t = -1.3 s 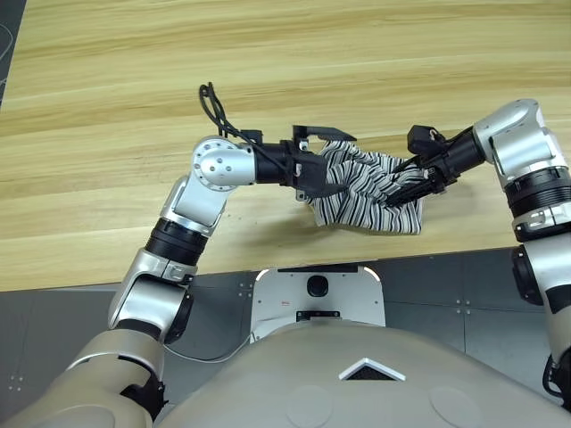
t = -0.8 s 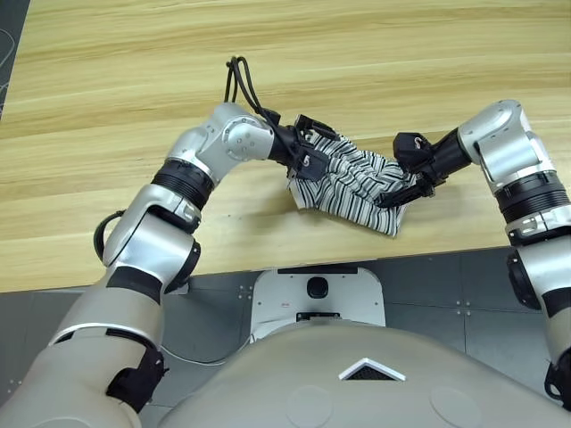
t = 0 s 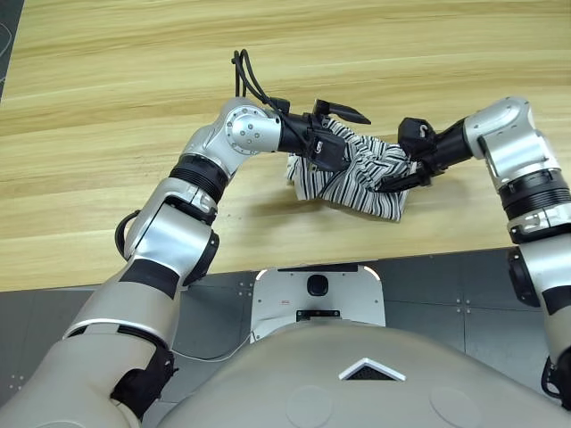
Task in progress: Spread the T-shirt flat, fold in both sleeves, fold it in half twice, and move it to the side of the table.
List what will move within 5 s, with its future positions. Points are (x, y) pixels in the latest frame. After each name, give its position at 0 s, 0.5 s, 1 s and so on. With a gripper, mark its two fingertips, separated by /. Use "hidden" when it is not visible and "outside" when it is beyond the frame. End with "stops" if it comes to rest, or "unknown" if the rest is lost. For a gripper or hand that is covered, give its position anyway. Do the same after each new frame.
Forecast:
black and white striped T-shirt: (351, 172) (352, 170) (352, 169) (356, 167) (361, 166) (366, 163) (367, 157) (363, 152) (363, 152) (363, 152) (388, 131)
left gripper: (371, 123)/(351, 163) (368, 114)/(352, 155) (363, 116)/(350, 156) (363, 116)/(350, 156) (363, 116)/(350, 156) (363, 115)/(350, 155) (355, 87)/(347, 133) (324, 14)/(332, 77) (314, 11)/(336, 74) (307, 2)/(338, 64) (290, 1)/(329, 55)
right gripper: (389, 158)/(375, 189) (395, 148)/(396, 180) (376, 147)/(381, 177) (395, 146)/(394, 159) (402, 147)/(399, 159) (407, 137)/(406, 156) (411, 108)/(408, 133) (395, 131)/(392, 156) (365, 131)/(363, 155) (352, 130)/(347, 152) (378, 113)/(371, 130)

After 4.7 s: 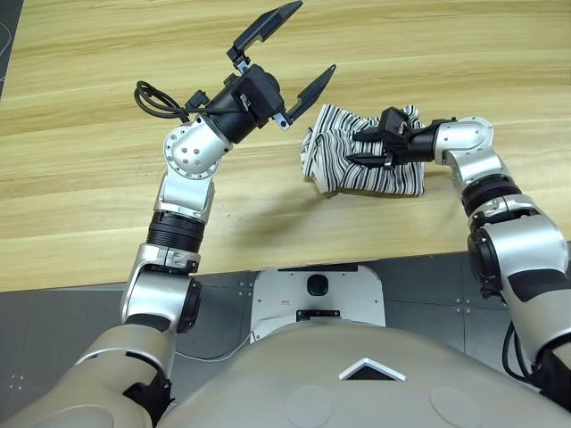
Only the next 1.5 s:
black and white striped T-shirt: (363, 152) (404, 117) (484, 114) (484, 113)
left gripper: (302, 2)/(335, 64) (282, 0)/(324, 48) (249, 0)/(298, 45) (244, 0)/(292, 53)
right gripper: (352, 136)/(345, 157) (395, 97)/(388, 111) (510, 94)/(499, 104) outside

